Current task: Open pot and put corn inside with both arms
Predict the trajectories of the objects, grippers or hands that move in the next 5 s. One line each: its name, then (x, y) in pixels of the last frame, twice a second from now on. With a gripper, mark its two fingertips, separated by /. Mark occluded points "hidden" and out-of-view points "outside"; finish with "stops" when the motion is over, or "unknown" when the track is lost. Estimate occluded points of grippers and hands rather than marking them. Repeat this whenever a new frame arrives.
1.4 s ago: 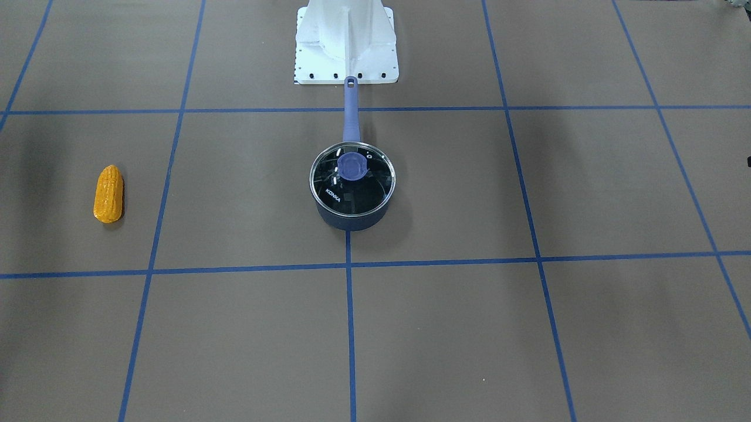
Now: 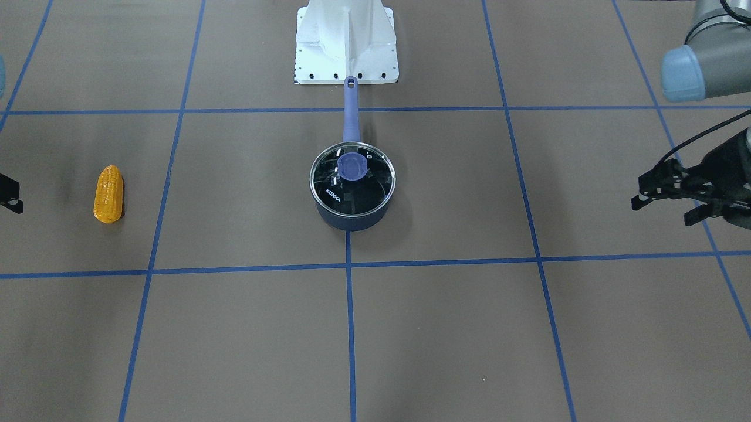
robot's left gripper: (685, 221)/(635, 207) (578, 226)/(526, 211) (476, 213)/(424, 201) (417, 186)/(368, 178) (397, 166)/(349, 159) (388, 159)/(342, 152) (381, 156)/(336, 149) (375, 166)/(331, 159) stops
robot's right gripper: (20, 209)/outside (41, 203)/outside (79, 202)/(24, 211) (101, 198)/(50, 207) (119, 199)/(73, 208) (123, 196)/(78, 205) (128, 189)/(85, 198) (128, 188)/(90, 197) (126, 190)/(100, 196) stops

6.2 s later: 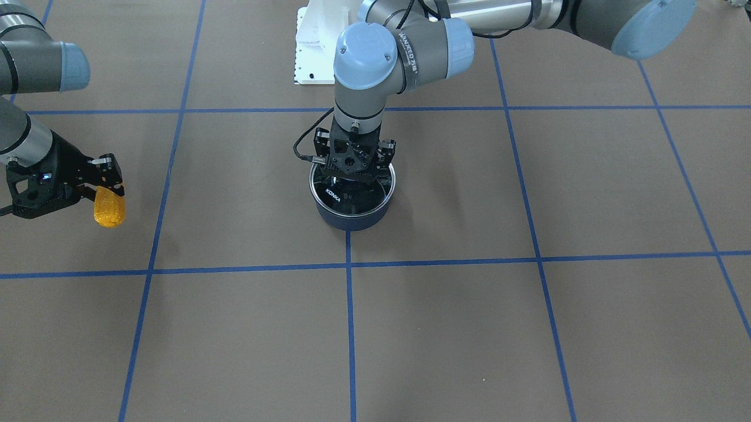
yellow corn cob: (109, 199) (124, 202) (156, 201) (217, 190) (280, 169) (343, 149) (343, 170) (348, 186) (360, 191) stops
glass lid with blue knob: (352, 177) (353, 179) (372, 187) (428, 202) (496, 214) (564, 226) (574, 235) (580, 242) (578, 242) (572, 237) (576, 229)
robot's left gripper: (371, 173)/(336, 167) (366, 171)/(338, 166) (378, 176)/(348, 170) (448, 193)/(418, 186) (541, 211)/(510, 201) (583, 220)/(554, 209) (598, 236)/(571, 225) (599, 236)/(573, 225) (598, 239)/(573, 228) (590, 234)/(565, 223) (594, 228)/(570, 216)
robot's right gripper: (123, 193)/(103, 200) (131, 195)/(111, 202) (164, 196)/(143, 204) (235, 182)/(215, 190) (315, 154)/(295, 160) (352, 143)/(333, 149) (357, 144)/(337, 151) (366, 139)/(324, 153) (363, 141)/(320, 154) stops

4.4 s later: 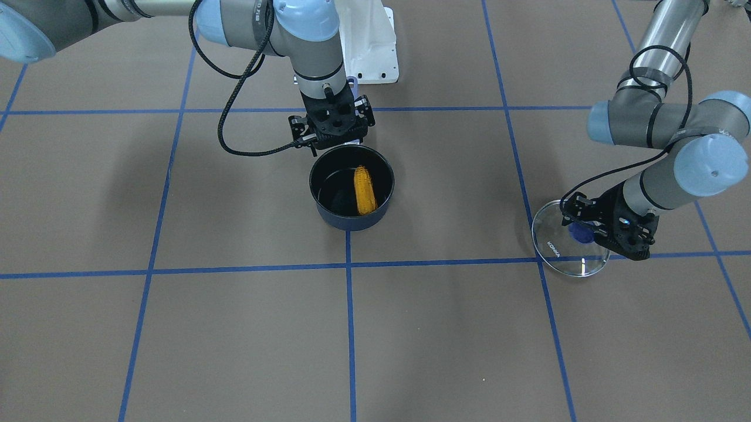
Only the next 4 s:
robot's left gripper: (590, 234)/(566, 223) (593, 229)/(569, 218) (599, 220)/(574, 209) (606, 222)/(569, 204) (642, 229)/(602, 213) (736, 229)/(689, 213) outside outside outside
robot's right gripper: (360, 143)/(318, 156) (358, 144)/(316, 156) (358, 144)/(316, 157) (355, 147)/(313, 159) (289, 191)/(242, 205) (178, 237)/(122, 246) (62, 272)/outside outside outside

